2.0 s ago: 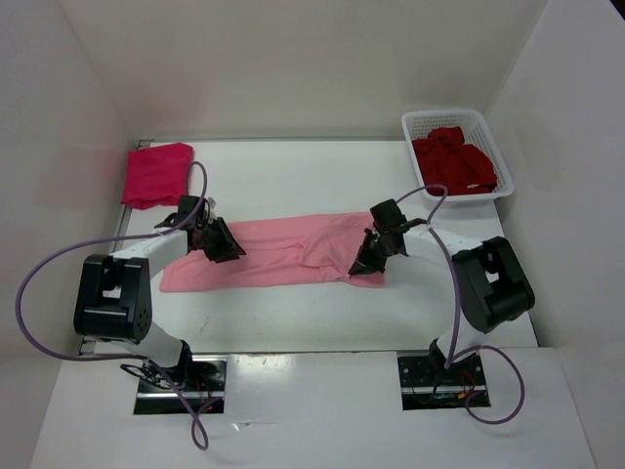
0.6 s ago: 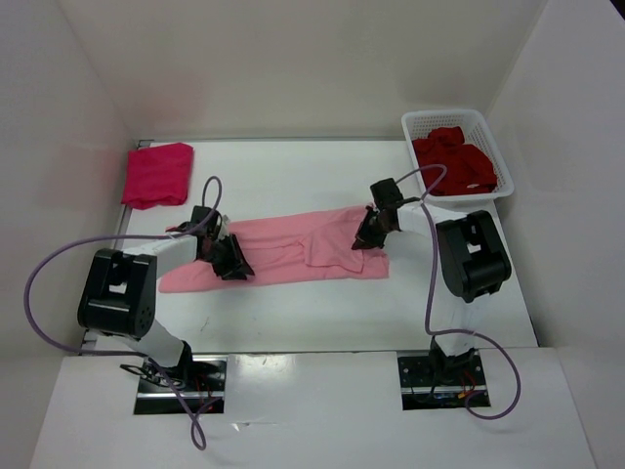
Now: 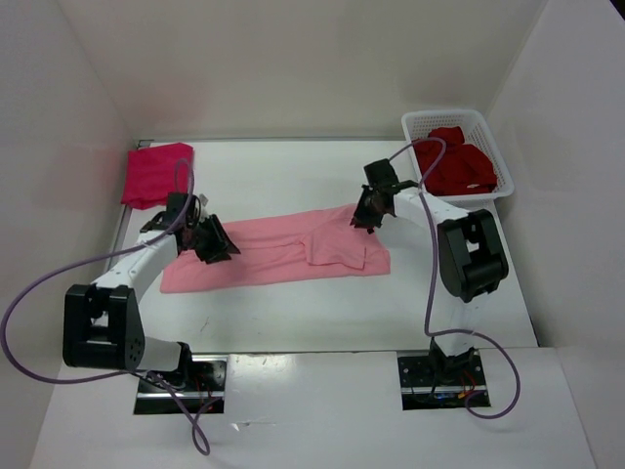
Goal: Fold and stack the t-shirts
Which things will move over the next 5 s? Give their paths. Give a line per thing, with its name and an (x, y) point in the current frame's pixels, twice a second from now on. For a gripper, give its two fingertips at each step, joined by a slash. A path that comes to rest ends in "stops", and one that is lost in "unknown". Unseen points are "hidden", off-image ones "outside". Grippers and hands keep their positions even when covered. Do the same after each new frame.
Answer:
light pink t-shirt: (278, 249) (263, 229) (253, 215) (250, 211) (255, 213) (288, 229) (303, 230) (307, 231) (307, 231) (307, 227) (307, 222)
robot's left gripper: (231, 257)/(239, 252) (243, 222)/(245, 221) (244, 224)/(245, 224) (231, 221)/(231, 221) (232, 226)/(232, 226) (244, 236)/(246, 236) (257, 256)/(266, 253) (259, 308)/(270, 305) (263, 315)/(272, 311) (270, 316)/(270, 316) (265, 318)/(265, 318)
robot's right gripper: (352, 225)/(355, 226) (329, 235)/(329, 235) (300, 177)/(309, 180) (259, 241)/(267, 243) (248, 246)/(248, 246) (328, 252)/(328, 252) (340, 257)/(347, 260) (339, 301)/(350, 307) (339, 315)/(346, 319) (342, 315)/(342, 315) (350, 303)/(350, 303)

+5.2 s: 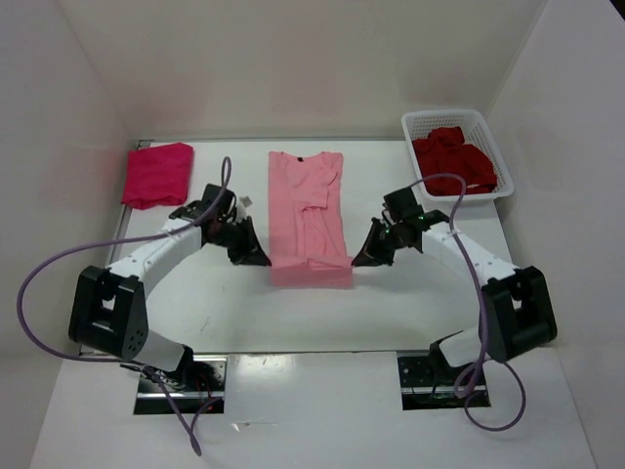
light pink t-shirt: (308, 220) (308, 209) (308, 209) (307, 211) (300, 224) (300, 229) (300, 230) (301, 237) (300, 226) (297, 213) (298, 212)
robot's left gripper: (270, 265)/(270, 265) (271, 218)/(271, 218) (267, 210)/(271, 208) (288, 247)/(293, 245) (273, 280)/(280, 276) (254, 293)/(265, 287) (268, 287)/(270, 286) (264, 293)/(264, 293) (269, 224)/(269, 224) (263, 188)/(263, 188) (259, 179)/(268, 172)
robot's right gripper: (353, 264)/(353, 264) (341, 210)/(341, 210) (337, 205)/(345, 208) (336, 235)/(336, 235) (336, 267)/(337, 267) (342, 273)/(353, 277) (346, 279)/(347, 280) (349, 294)/(349, 294) (338, 213)/(338, 213) (333, 178)/(333, 178) (334, 173)/(336, 174)

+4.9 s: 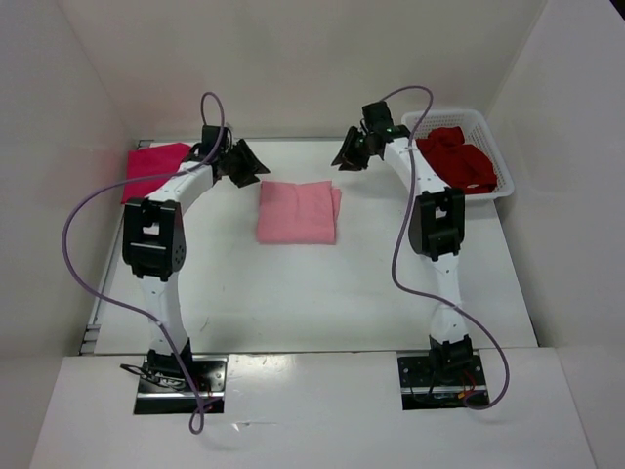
light pink t-shirt: (298, 212) (297, 215) (298, 233) (298, 238) (294, 239) (293, 239) (311, 226) (240, 161) (191, 162) (160, 187) (160, 187)
robot's left gripper: (259, 179)/(268, 171) (275, 231)/(283, 225) (268, 258)/(277, 251) (269, 232)/(277, 225) (247, 227)/(261, 214) (251, 248)/(267, 234) (292, 230)/(293, 229) (246, 132)/(246, 132) (148, 206)/(156, 179) (214, 203)/(222, 193) (288, 251)/(297, 248)
robot's right gripper: (332, 166)/(338, 169) (310, 223)/(310, 223) (325, 252)/(325, 252) (305, 215)/(305, 215) (305, 219)/(305, 219) (308, 189)/(321, 195) (343, 226)/(353, 233) (351, 239)/(361, 247) (349, 239)/(361, 248) (359, 207)/(359, 207) (430, 144)/(443, 154)

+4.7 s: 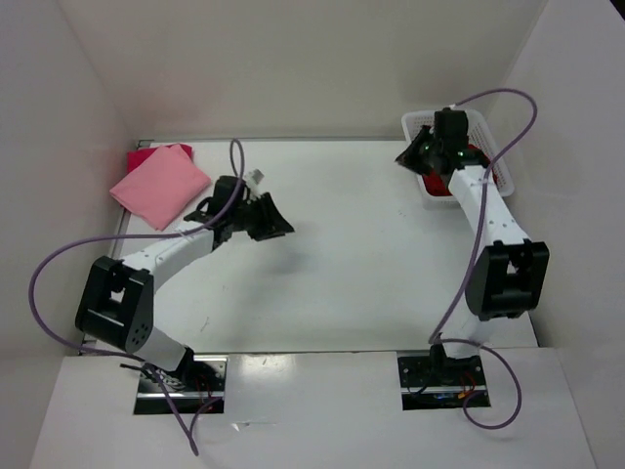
dark red t-shirt: (453, 164) (453, 164) (453, 164) (452, 160) (436, 136) (358, 201) (305, 244) (305, 244) (305, 244) (306, 242) (305, 233)
robot's left gripper: (284, 231)/(291, 228) (287, 252)/(297, 249) (283, 253)/(293, 249) (282, 252)/(293, 248) (268, 224)/(280, 216) (220, 216)/(231, 202) (229, 242)/(243, 228) (231, 269)/(245, 254) (223, 263)/(237, 247) (232, 258)/(246, 242) (267, 255)/(284, 243)
robot's right gripper: (397, 161)/(399, 162) (444, 144)/(461, 157) (435, 147)/(443, 153) (438, 137)/(438, 137) (433, 42)/(433, 42) (349, 85)/(349, 85) (373, 181)/(382, 190) (279, 228)/(297, 227) (257, 260)/(275, 256) (322, 228)/(322, 228) (391, 239)/(391, 239)

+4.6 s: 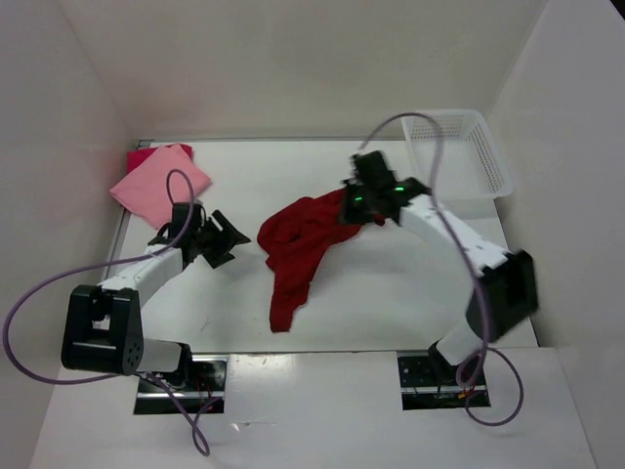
dark red t-shirt: (307, 241) (304, 231) (302, 221) (288, 188) (272, 208) (272, 230) (274, 234) (274, 234) (274, 234) (277, 233) (279, 232)
robot's left gripper: (235, 255)/(249, 240) (268, 256)/(285, 244) (282, 218)/(282, 218) (215, 135)/(215, 135) (191, 101)/(191, 101) (224, 183)/(231, 176) (176, 210)/(178, 207) (165, 264)/(169, 255) (167, 255)/(167, 255) (164, 218)/(164, 218) (183, 215)/(183, 215)
robot's right gripper: (336, 222)/(336, 222) (390, 238)/(390, 238) (370, 224)/(370, 224) (360, 133)/(360, 133) (369, 149)/(369, 149) (365, 188)/(366, 189) (367, 203)/(367, 203) (358, 244)/(358, 244) (357, 244)/(363, 247) (368, 279)/(374, 283) (355, 285)/(361, 289)

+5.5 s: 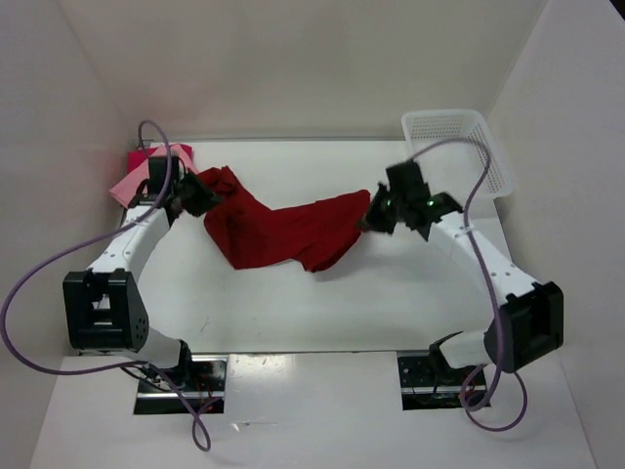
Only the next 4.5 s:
dark red t-shirt: (279, 226) (329, 143) (296, 181) (295, 204) (299, 176) (303, 184) (305, 205) (304, 199) (304, 190) (303, 188)
robot's left gripper: (220, 199)/(220, 199) (105, 34)/(105, 34) (131, 64)/(131, 64) (173, 108)/(173, 108) (146, 68)/(146, 68) (194, 223)/(194, 223) (194, 257)/(194, 257) (192, 230)/(192, 230) (193, 214)/(193, 214) (193, 214)/(195, 209)
robot's right gripper: (357, 224)/(357, 224) (483, 46)/(483, 46) (428, 14)/(428, 14) (394, 68)/(394, 68) (431, 27)/(431, 27) (397, 232)/(397, 232) (398, 275)/(398, 275) (394, 211)/(394, 211) (392, 174)/(392, 174) (388, 165)/(390, 166)

